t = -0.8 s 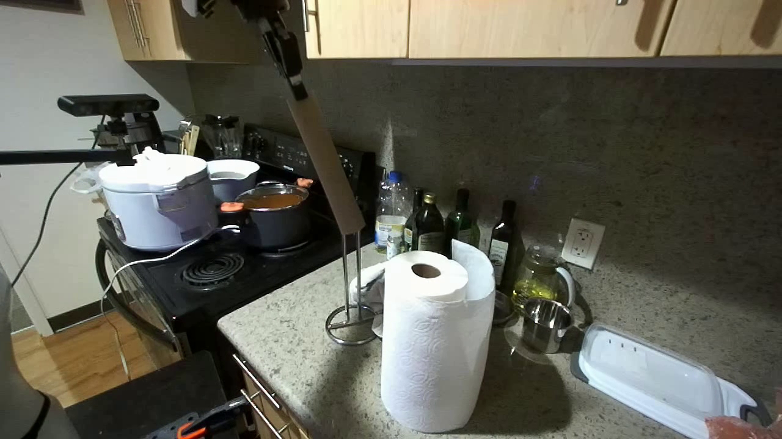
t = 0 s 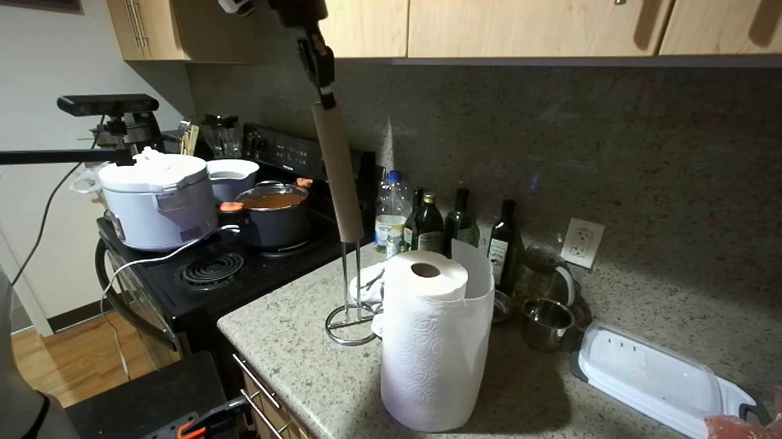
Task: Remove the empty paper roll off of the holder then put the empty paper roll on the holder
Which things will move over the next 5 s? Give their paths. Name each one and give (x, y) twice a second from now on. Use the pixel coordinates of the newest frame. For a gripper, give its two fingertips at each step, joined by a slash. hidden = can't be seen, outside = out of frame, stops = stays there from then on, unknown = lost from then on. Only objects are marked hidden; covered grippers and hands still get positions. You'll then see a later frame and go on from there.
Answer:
empty brown cardboard roll: (338, 173) (344, 186) (345, 197) (343, 213) (339, 229) (334, 243) (328, 250) (327, 252) (327, 261) (330, 274) (330, 274)
metal wire paper towel holder: (352, 283) (352, 283) (352, 283) (350, 283) (347, 284) (340, 287) (334, 288) stops
gripper: (332, 107)/(332, 107) (343, 124)/(343, 124) (344, 136)/(344, 135) (343, 154)/(343, 154) (339, 171)/(339, 171) (334, 186)/(334, 185) (331, 193)/(330, 193) (329, 199)/(329, 199) (326, 200)/(324, 198) (328, 199)/(314, 184) (320, 180)/(297, 162)

